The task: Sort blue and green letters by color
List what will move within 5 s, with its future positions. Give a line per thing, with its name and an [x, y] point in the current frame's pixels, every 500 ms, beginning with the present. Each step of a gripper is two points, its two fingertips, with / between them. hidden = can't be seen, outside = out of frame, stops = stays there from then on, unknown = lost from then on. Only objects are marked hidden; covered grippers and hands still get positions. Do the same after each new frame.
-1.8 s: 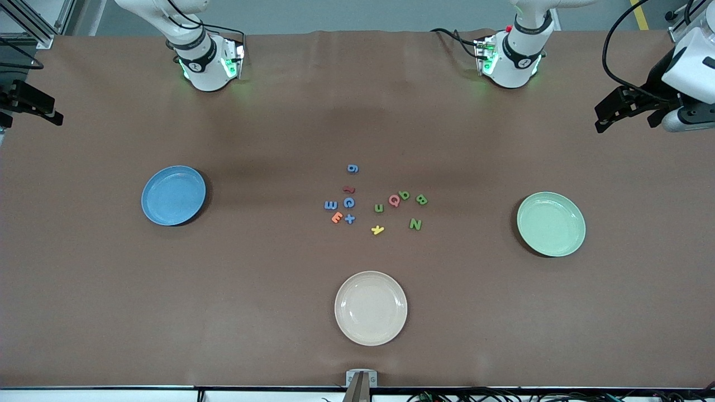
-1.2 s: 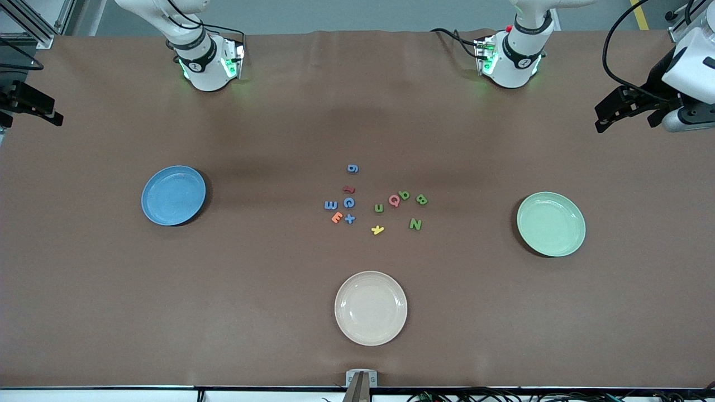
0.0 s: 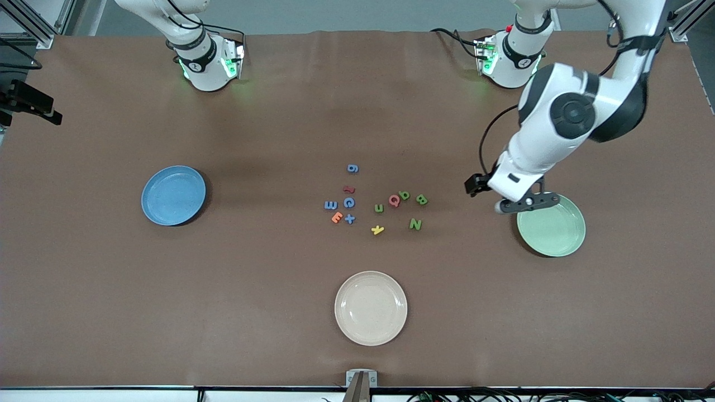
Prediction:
robot's left gripper: [471, 194]/[504, 189] [426, 204]/[450, 194] [419, 203]/[439, 194] [415, 203]/[431, 194] [415, 204]/[429, 196] [415, 205]/[426, 198] [421, 208]/[428, 205] [451, 220]/[459, 217] [503, 232]/[511, 229] [542, 236]/[551, 235] [554, 234]/[563, 232]

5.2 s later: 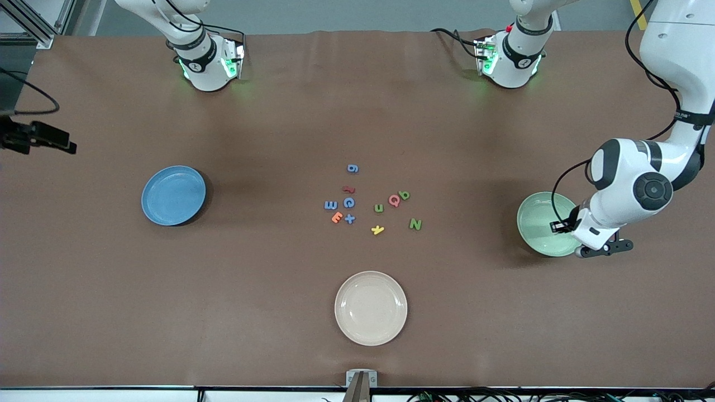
robot's left gripper: [556, 232]/[564, 231] [555, 230]/[563, 229] [552, 234]/[577, 229] [513, 235]/[542, 229] [458, 233]/[485, 230] [426, 227]/[446, 229] [413, 222]/[428, 224] [410, 221]/[424, 223] [409, 222]/[423, 225] [411, 223]/[421, 225] [434, 237]/[445, 239]
robot's right gripper: [32, 150]/[75, 150] [66, 164]/[106, 165] [165, 174]/[202, 179] [252, 181]/[286, 185] [308, 188]/[339, 191] [317, 198]/[339, 200] [318, 201]/[340, 204] stops

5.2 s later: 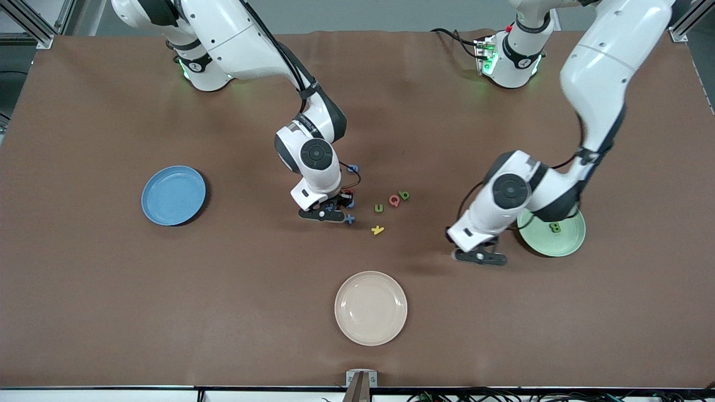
robot's left gripper: [459, 245]/[470, 246] [539, 242]/[551, 243] [550, 227]/[561, 228] [552, 223]/[562, 224] [551, 223]/[562, 224] [551, 224]/[561, 225] [551, 225]/[562, 226] [551, 225]/[562, 226] [551, 225]/[568, 227] [542, 227]/[572, 229] [500, 230]/[530, 228]
robot's right gripper: [325, 206]/[338, 207] [321, 207]/[333, 208] [297, 213]/[310, 214] [217, 206]/[230, 205] [165, 192]/[177, 189] [143, 195]/[155, 191] [141, 196]/[163, 189] [131, 202]/[159, 193] [117, 201]/[145, 194] [136, 194]/[166, 194] [158, 194]/[189, 198]

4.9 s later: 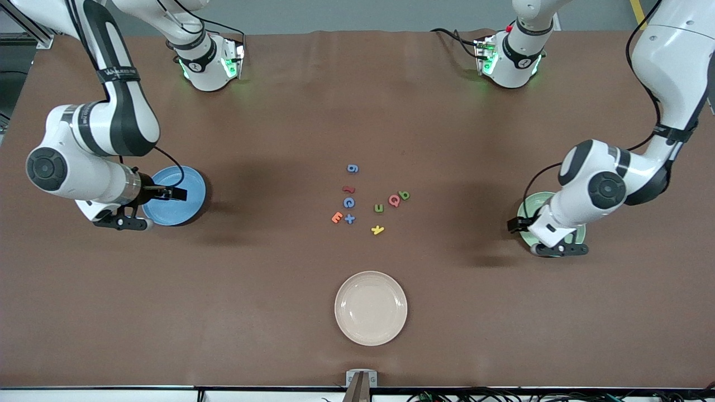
robot's left gripper: [512, 231]/[542, 231] [462, 220]/[489, 212] [428, 209]/[449, 197] [414, 207]/[431, 195] [404, 206]/[419, 195] [403, 206]/[417, 195] [401, 204]/[414, 193] [399, 202]/[409, 193] [408, 207]/[415, 202] [452, 232]/[458, 227] [497, 239]/[505, 235]
robot's right gripper: [153, 194]/[184, 197] [187, 192]/[218, 198] [260, 191]/[288, 202] [310, 184]/[336, 197] [333, 196]/[361, 201] [333, 198]/[360, 202] [336, 200]/[361, 204] [340, 200]/[362, 203] [344, 199]/[361, 202] [345, 201]/[358, 203] [344, 204]/[355, 205]

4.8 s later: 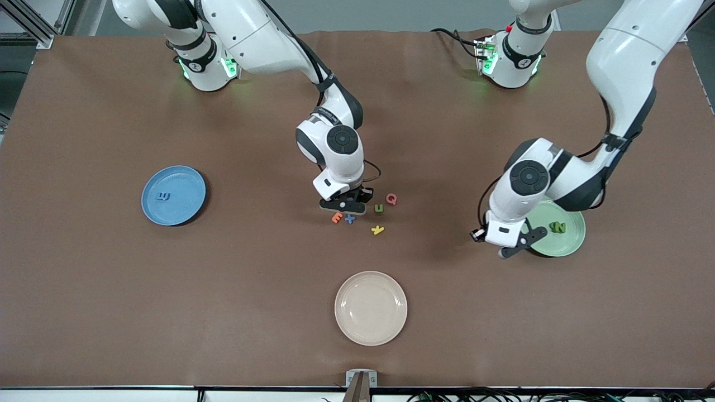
robot's left gripper: [481, 239]/[488, 234] [531, 238]/[539, 234] [561, 228]/[570, 227] [559, 229]/[568, 227] [559, 230]/[568, 228] [557, 230]/[565, 229] [558, 230]/[566, 229] [556, 231]/[566, 229] [549, 233]/[578, 229] [519, 233]/[550, 229] [447, 218]/[473, 216]
robot's right gripper: [344, 202]/[357, 204] [341, 206]/[351, 208] [313, 206]/[324, 208] [243, 197]/[255, 197] [184, 179]/[195, 176] [176, 181]/[187, 178] [177, 183]/[191, 180] [170, 186]/[197, 178] [219, 183]/[248, 182] [275, 170]/[305, 171] [330, 164]/[358, 168]

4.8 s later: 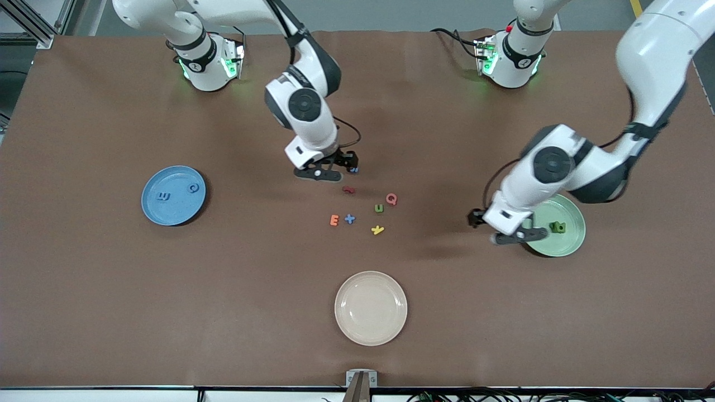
robot's left gripper: [476, 225]/[503, 222] [419, 217]/[442, 214] [386, 214]/[406, 211] [374, 211]/[393, 209] [370, 208]/[388, 206] [370, 208]/[385, 207] [372, 210]/[385, 209] [373, 212]/[381, 211] [381, 225]/[390, 224] [415, 235]/[423, 233] [471, 237]/[480, 236]
robot's right gripper: [319, 166]/[347, 169] [333, 163]/[360, 167] [340, 163]/[366, 167] [343, 164]/[363, 167] [344, 165]/[363, 168] [345, 167]/[362, 169] [349, 170]/[360, 171] [345, 173]/[355, 175] [325, 179]/[336, 180] [271, 182]/[283, 182] [201, 179]/[213, 176]

